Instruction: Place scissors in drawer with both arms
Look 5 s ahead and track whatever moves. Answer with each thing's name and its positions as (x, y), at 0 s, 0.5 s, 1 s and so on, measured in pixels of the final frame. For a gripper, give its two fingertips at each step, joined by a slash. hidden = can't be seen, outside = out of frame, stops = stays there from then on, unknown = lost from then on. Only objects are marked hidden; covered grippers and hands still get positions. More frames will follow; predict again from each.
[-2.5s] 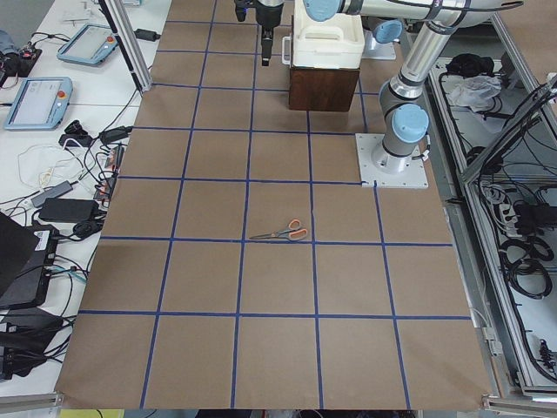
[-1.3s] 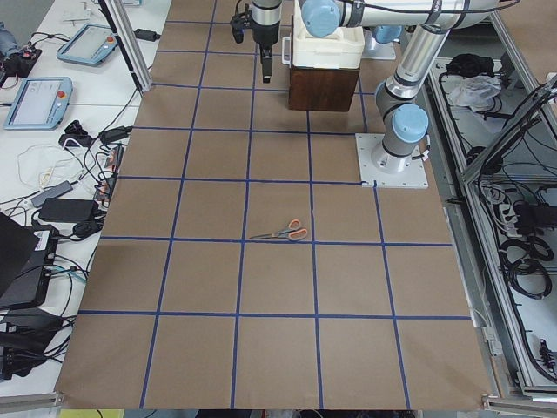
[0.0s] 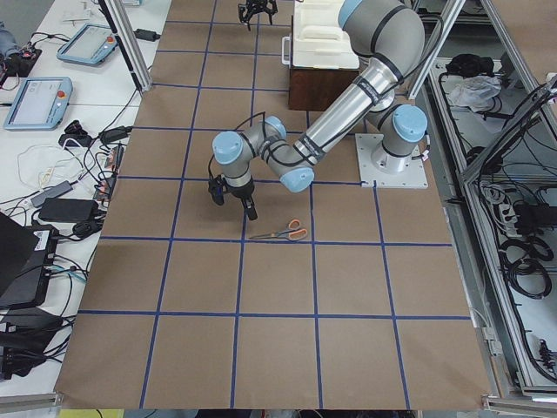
orange-handled scissors: (283, 233) (283, 233) (283, 233) (283, 233) (283, 233) (281, 228) (272, 213) (263, 197) (252, 143) (246, 95) (250, 66)
robot's left gripper: (254, 217)/(247, 197) (266, 246)/(260, 225) (278, 242)/(271, 222) (281, 243)/(275, 225) (280, 239)/(276, 227) (279, 237)/(277, 230) (274, 231)/(272, 224) (258, 201)/(256, 194) (241, 146)/(241, 140) (240, 100)/(242, 95) (241, 68)/(243, 62)
robot's right gripper: (250, 30)/(270, 24) (258, 46)/(278, 41) (265, 53)/(284, 46) (268, 54)/(286, 47) (269, 56)/(288, 49) (270, 57)/(289, 50) (271, 59)/(289, 51) (271, 60)/(289, 52) (270, 61)/(288, 53) (269, 63)/(287, 55) (265, 64)/(284, 56)

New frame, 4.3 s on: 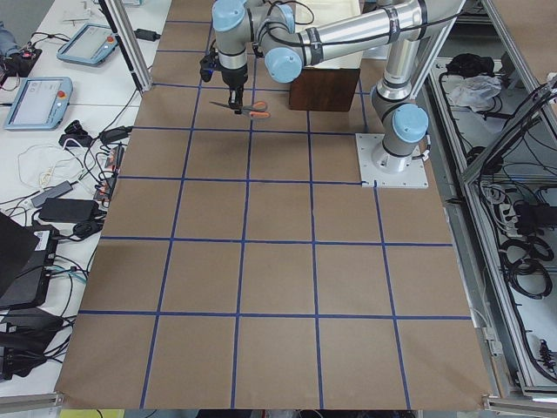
orange-handled scissors: (245, 109) (249, 71) (252, 64) (254, 60) (256, 56) stops
wooden drawer with white handle: hidden (310, 56) (307, 56) (303, 56) (299, 56) (294, 56) (289, 56) (284, 56) (280, 56) (277, 56) (275, 56)
robot's left gripper: (238, 116)/(239, 110) (242, 76)/(243, 71) (244, 65)/(246, 59) (247, 61)/(248, 56) stops
robot's right gripper: (269, 63)/(287, 55) (267, 64)/(285, 56) (262, 64)/(281, 56) (257, 62)/(276, 55) (252, 62)/(271, 55) (248, 61)/(267, 54) (243, 59)/(262, 52) (239, 60)/(258, 53) (236, 58)/(255, 51) (233, 56)/(251, 50) (230, 56)/(249, 50)

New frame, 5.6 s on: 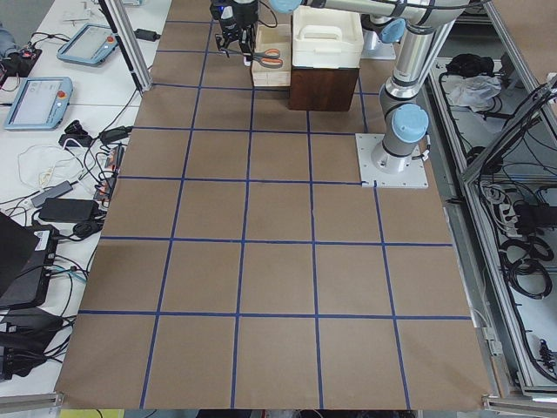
orange-handled scissors: (259, 57) (259, 57) (259, 57) (259, 57) (259, 57) (260, 60) (260, 63) (260, 58) (259, 52) (263, 49) (267, 47)
robot's left gripper: (250, 61)/(251, 55) (250, 61)/(251, 55) (250, 61)/(251, 55) (250, 61)/(251, 55) (250, 61)/(251, 55) (250, 62)/(252, 57) (250, 63)/(255, 58) (251, 62)/(258, 60) (255, 49)/(263, 48) (259, 39)/(265, 38) (264, 39)/(271, 39)
robot's right gripper: (229, 57)/(248, 50) (227, 57)/(246, 50) (225, 58)/(244, 52) (223, 58)/(242, 51) (219, 38)/(238, 31) (221, 10)/outside outside outside outside outside outside

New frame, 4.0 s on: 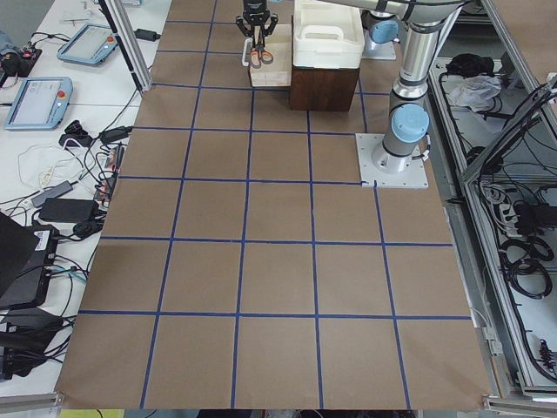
orange-handled scissors: (259, 51) (263, 49) (267, 47) (270, 48) (271, 52) (272, 57) stops
robot's left gripper: (256, 48)/(263, 47) (259, 38)/(266, 38) (265, 39)/(271, 39) (270, 43)/(276, 43) (272, 45)/(278, 44) (267, 45)/(283, 43) (257, 33)/(278, 33) (246, 21)/(270, 20) (236, 24)/(255, 14) (245, 44)/(250, 27) (267, 53)/(265, 36)

